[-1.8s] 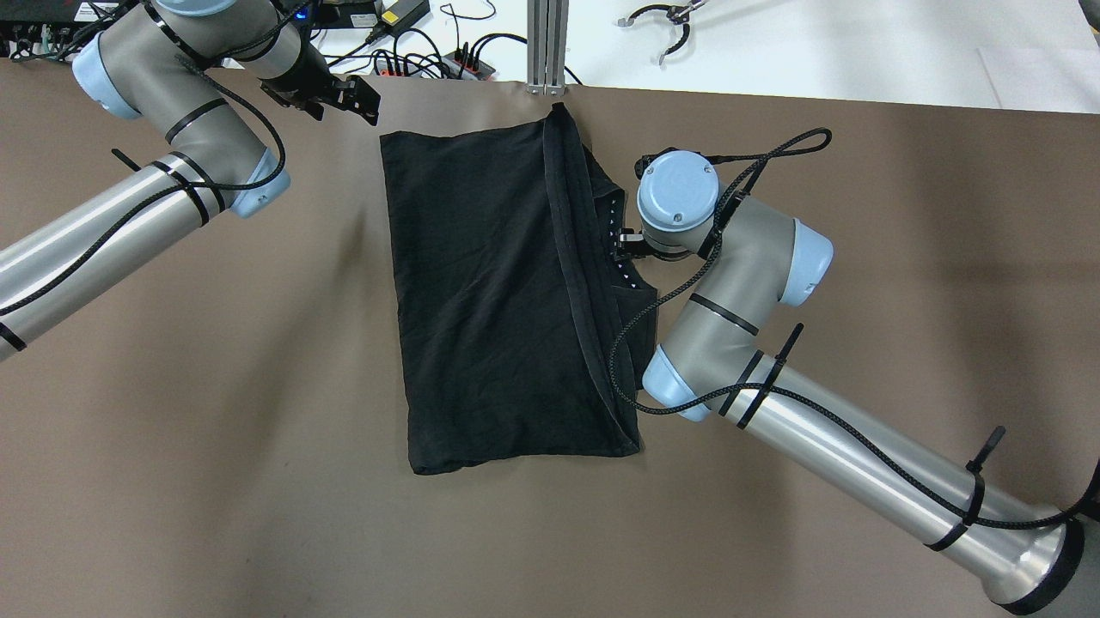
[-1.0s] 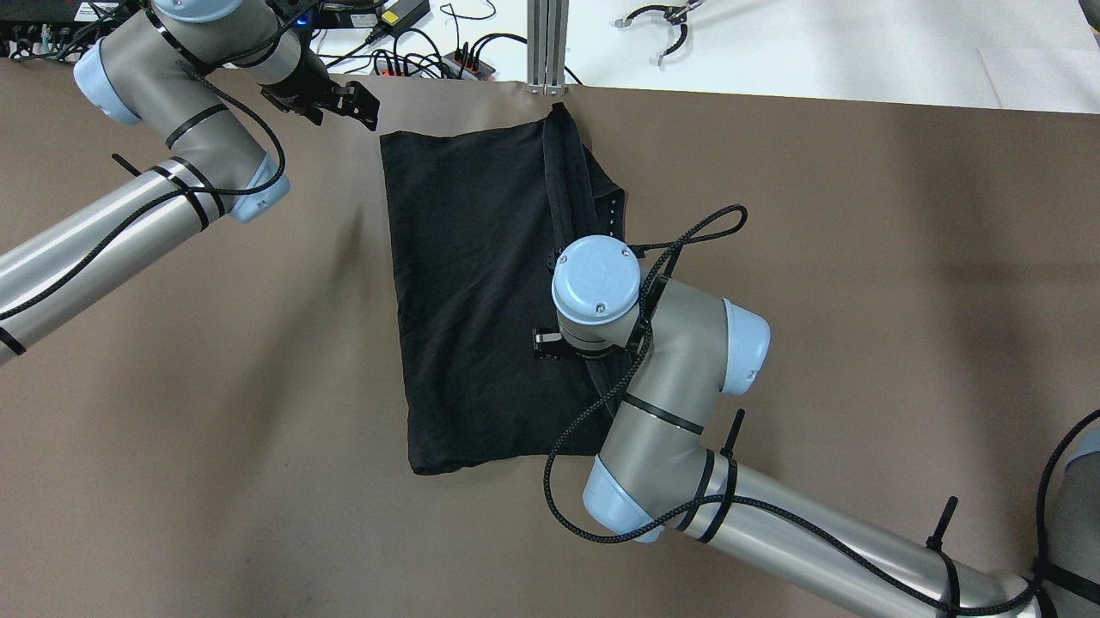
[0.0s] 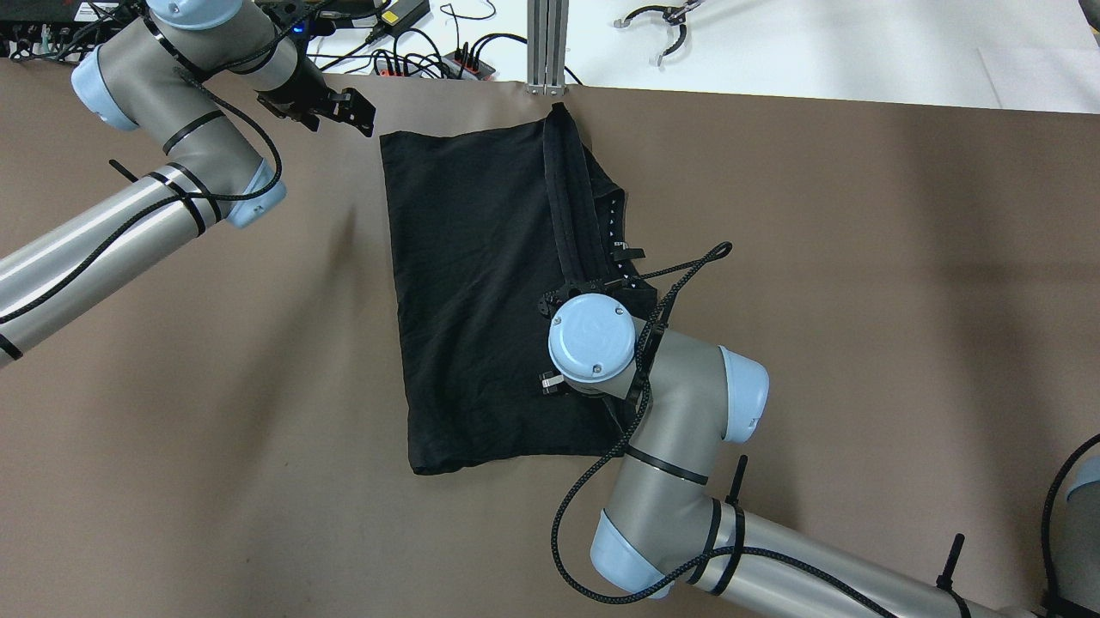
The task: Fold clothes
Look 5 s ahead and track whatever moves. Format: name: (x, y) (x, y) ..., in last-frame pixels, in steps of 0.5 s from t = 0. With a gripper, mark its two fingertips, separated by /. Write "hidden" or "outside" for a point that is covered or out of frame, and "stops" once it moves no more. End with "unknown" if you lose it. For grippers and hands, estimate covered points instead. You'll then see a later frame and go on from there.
black t-shirt: (512, 294) (512, 294) (512, 294) (512, 294) (512, 294) (529, 312) (550, 357) (548, 371) stops
robot's right gripper: (583, 384)/(607, 378) (600, 381)/(620, 375) (609, 382)/(627, 376) (614, 382)/(624, 379) (619, 388)/(622, 388) (650, 408)/(651, 408) (649, 482)/(650, 482) (649, 501)/(651, 501) (645, 495)/(672, 491) (609, 442)/(671, 436) (610, 405)/(669, 399)

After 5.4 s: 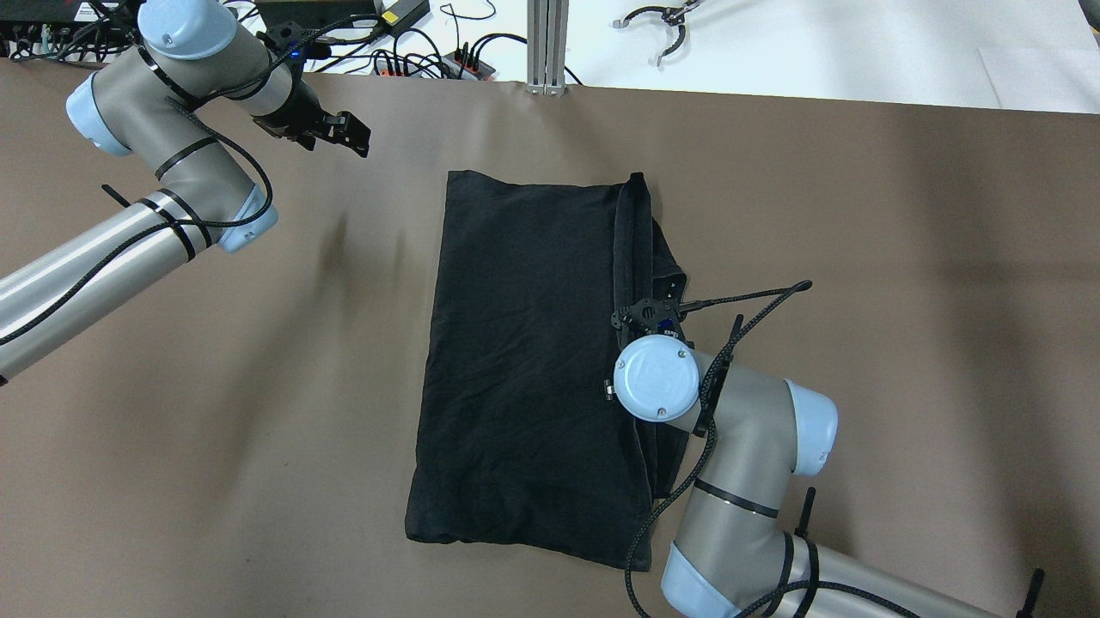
robot's left gripper: (316, 146)/(365, 153) (316, 147)/(366, 153) (321, 151)/(370, 158) (322, 153)/(371, 160) (324, 156)/(373, 163) (324, 157)/(373, 164) (323, 168)/(373, 169) (346, 253)/(396, 239) (349, 387)/(396, 359) (372, 486)/(418, 460) (390, 530)/(437, 506)
robot's right gripper: (633, 389)/(692, 381) (680, 384)/(738, 375) (645, 331)/(705, 324) (617, 286)/(673, 281) (648, 265)/(703, 260) (666, 257)/(722, 253) (647, 265)/(703, 281) (629, 285)/(673, 322) (623, 297)/(660, 342) (617, 306)/(653, 350) (617, 310)/(654, 354)

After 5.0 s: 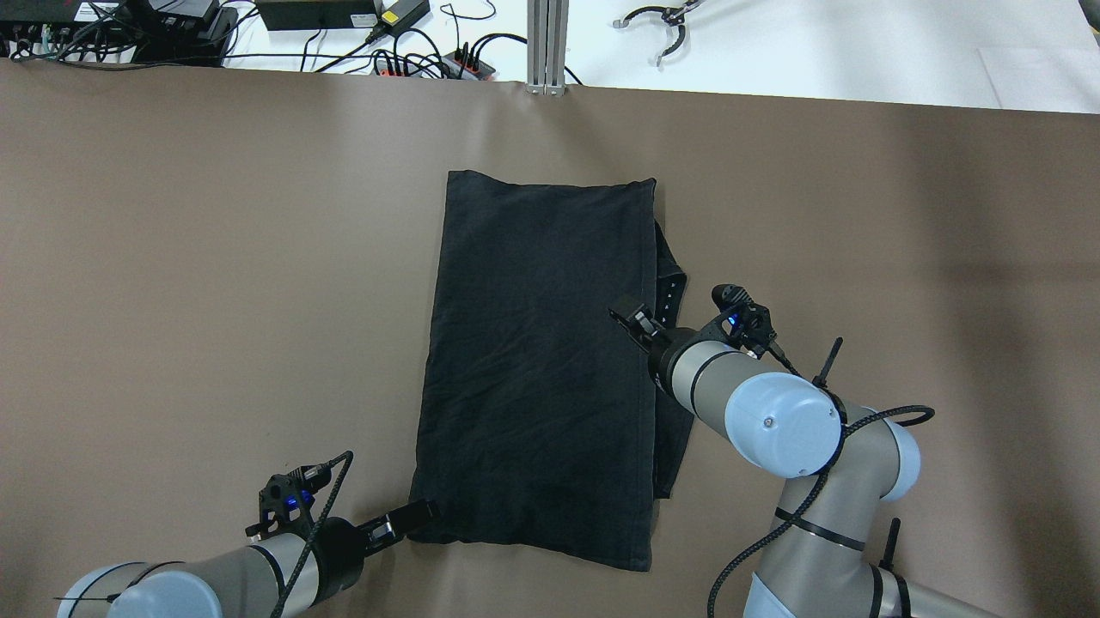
robot's left gripper: (391, 531)/(438, 507) (401, 529)/(447, 506) (411, 527)/(456, 505) (424, 519)/(451, 506) (424, 513)/(441, 505) (422, 515)/(441, 506) (422, 517)/(441, 508) (430, 514)/(432, 513) stops
robot's right gripper: (618, 310)/(654, 354) (621, 314)/(658, 358) (621, 315)/(658, 359) (621, 315)/(658, 359) (621, 315)/(658, 359) (624, 317)/(660, 360) (626, 318)/(663, 361) (625, 323)/(661, 366) (649, 393)/(688, 432) (643, 456)/(684, 493) (634, 468)/(673, 503)

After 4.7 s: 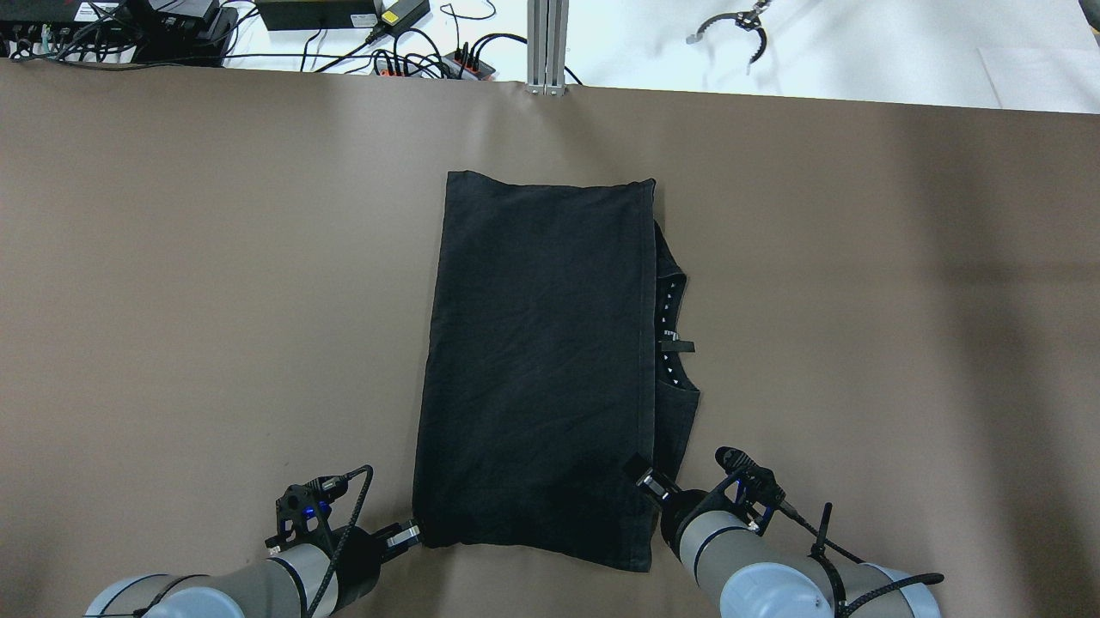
black t-shirt: (548, 371) (548, 371) (548, 371) (549, 370) (551, 369) (548, 382) (545, 393) (545, 384) (543, 369) (543, 359) (550, 347)
robot's left gripper: (431, 521)/(432, 520) (431, 521)/(432, 520) (431, 521)/(433, 521) (434, 522)/(435, 521) (439, 520)/(440, 519) (446, 513)/(447, 512) (394, 535)/(396, 534) (416, 437)/(418, 436) (429, 337)/(430, 336) (461, 278)/(463, 277) (477, 257)/(478, 256)
robot's right gripper: (637, 463)/(678, 501) (632, 467)/(671, 502) (635, 471)/(659, 495) (636, 471)/(654, 488) (645, 473)/(647, 476) (637, 471)/(639, 472) (618, 540)/(620, 542) (625, 477)/(627, 478) (641, 403)/(643, 405) (641, 361)/(644, 363) (637, 329)/(639, 330)

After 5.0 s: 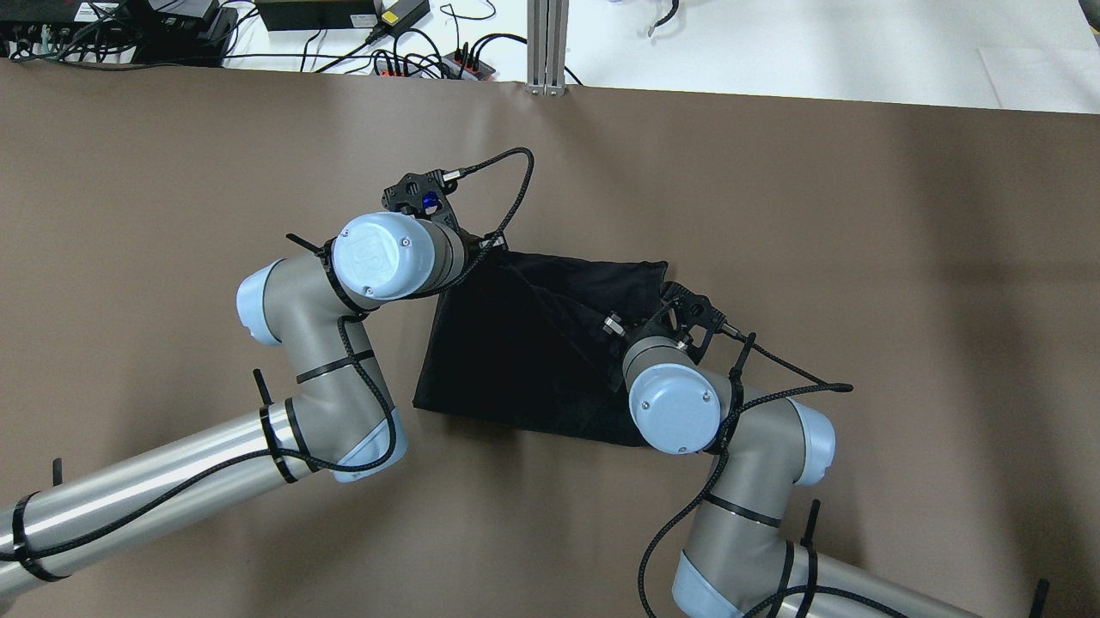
black t-shirt: (550, 347) (559, 332) (560, 330) (560, 330) (560, 330) (560, 330) (560, 330) (563, 325) (571, 316) stops
robot's left gripper: (477, 256)/(479, 255) (470, 229)/(488, 224) (439, 214)/(490, 196) (435, 215)/(486, 196) (435, 216)/(486, 197) (435, 216)/(486, 197) (432, 217)/(482, 199) (427, 220)/(478, 202) (426, 223)/(476, 204) (426, 225)/(476, 206) (418, 227)/(468, 209)
robot's right gripper: (638, 328)/(639, 329) (631, 286)/(647, 297) (599, 247)/(636, 289) (606, 288)/(627, 334) (612, 316)/(632, 359) (613, 329)/(619, 340) (628, 316)/(628, 317) (635, 245)/(635, 245) (655, 209)/(655, 210) (662, 202)/(668, 211) (641, 191)/(680, 226)

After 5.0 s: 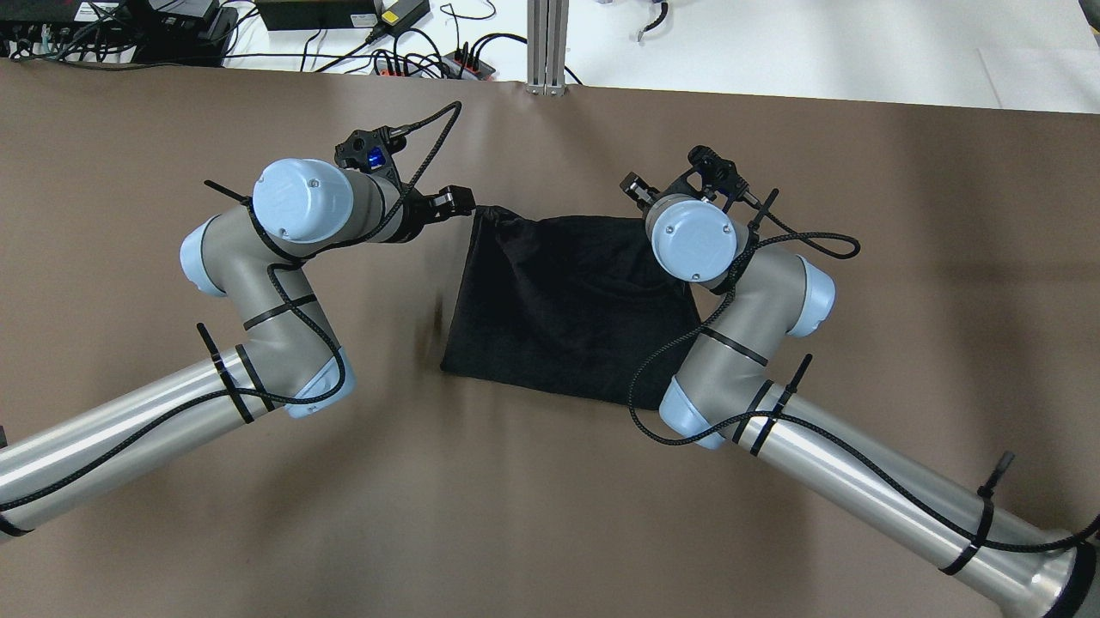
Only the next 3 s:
robot's left gripper: (417, 227)/(467, 209) (355, 219)/(406, 206) (141, 155)/(200, 162) outside outside outside outside
robot's right gripper: (641, 192)/(682, 228) (735, 243)/(791, 252) (897, 237)/(964, 220) outside outside outside outside

